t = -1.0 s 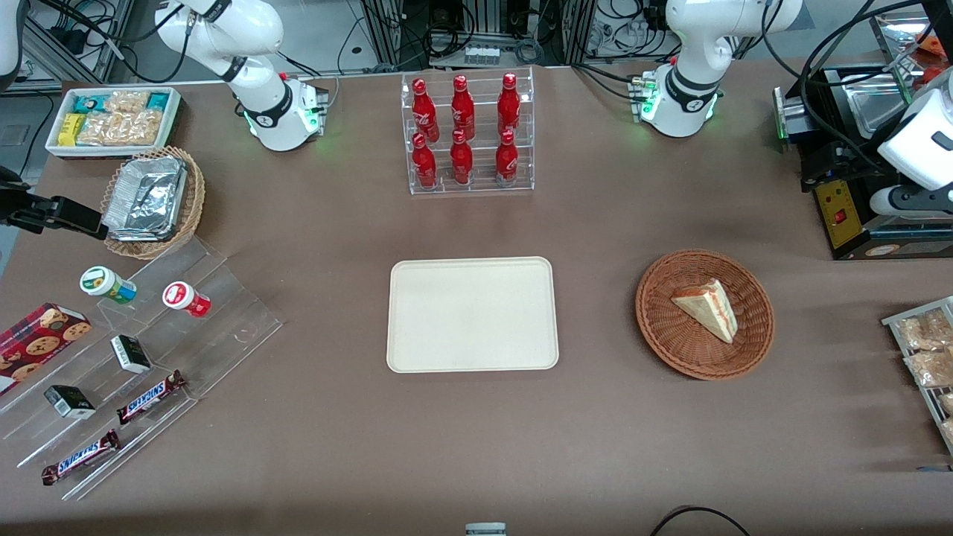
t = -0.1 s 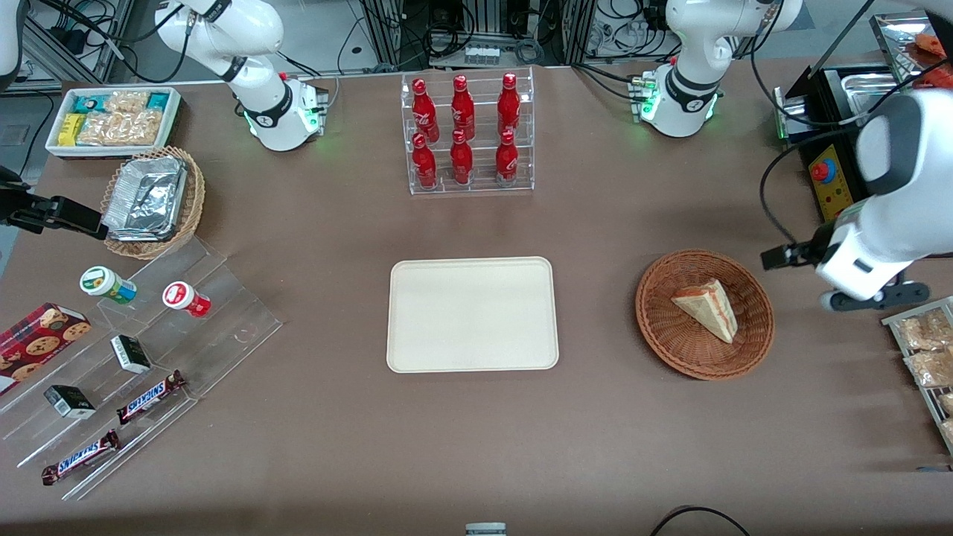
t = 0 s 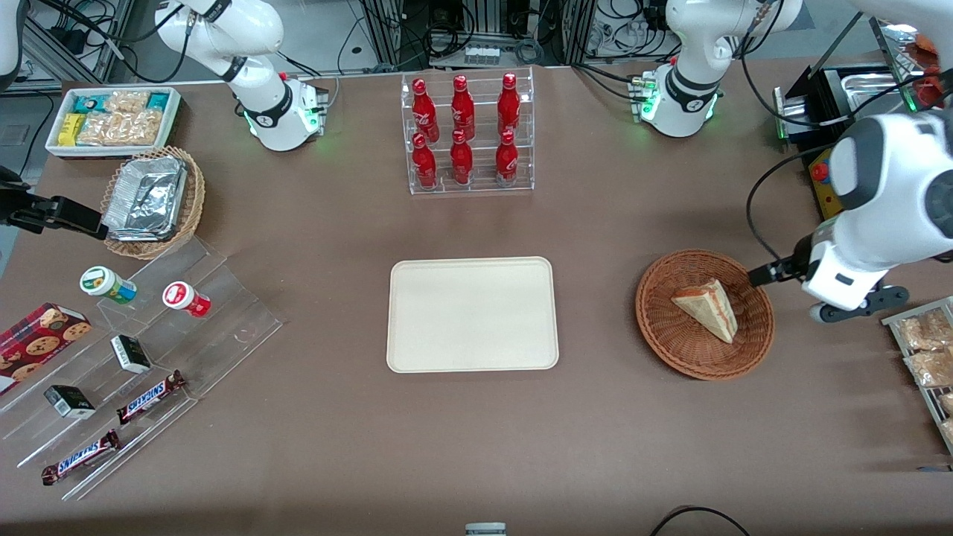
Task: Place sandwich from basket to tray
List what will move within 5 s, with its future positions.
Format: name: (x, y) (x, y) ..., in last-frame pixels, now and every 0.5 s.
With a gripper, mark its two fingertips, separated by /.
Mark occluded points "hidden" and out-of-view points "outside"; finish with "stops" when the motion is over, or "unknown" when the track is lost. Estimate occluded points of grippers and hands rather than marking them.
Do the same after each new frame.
triangular sandwich: (709, 308) (709, 308) (709, 308) (709, 308) (710, 311) (686, 271) (574, 274) (510, 293) (468, 307) stops
gripper: (756, 280)/(803, 266) (726, 303)/(759, 280) (708, 303)/(738, 280) (699, 308)/(725, 286) (704, 303)/(714, 294) (685, 256)/(693, 251) (563, 242)/(572, 241) (483, 277)/(492, 277) (465, 290)/(473, 290) (462, 292)/(472, 292) (459, 287)/(499, 285)

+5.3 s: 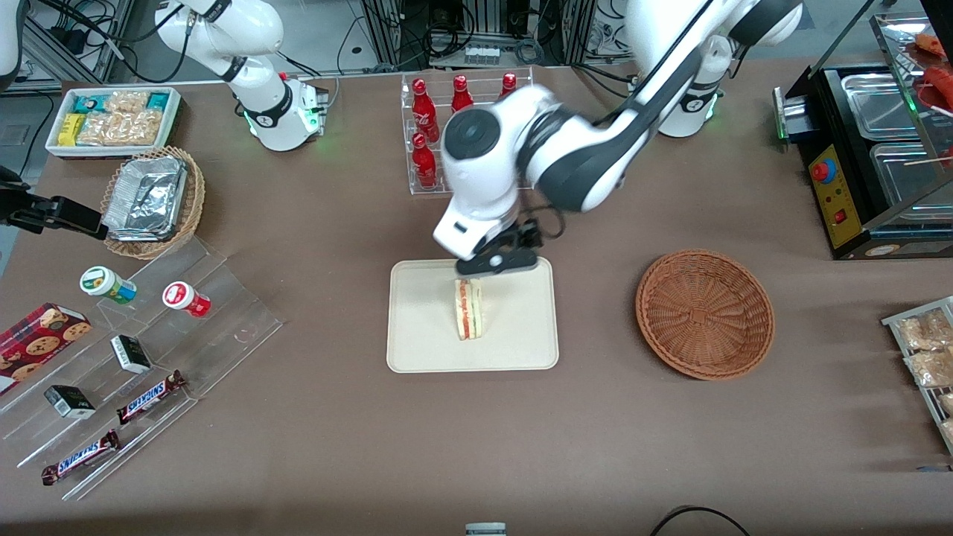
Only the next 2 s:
gripper: (477, 262)/(524, 255) (576, 248)/(627, 229) (694, 231)/(752, 216) (790, 228)/(851, 215) (827, 215)/(891, 206)

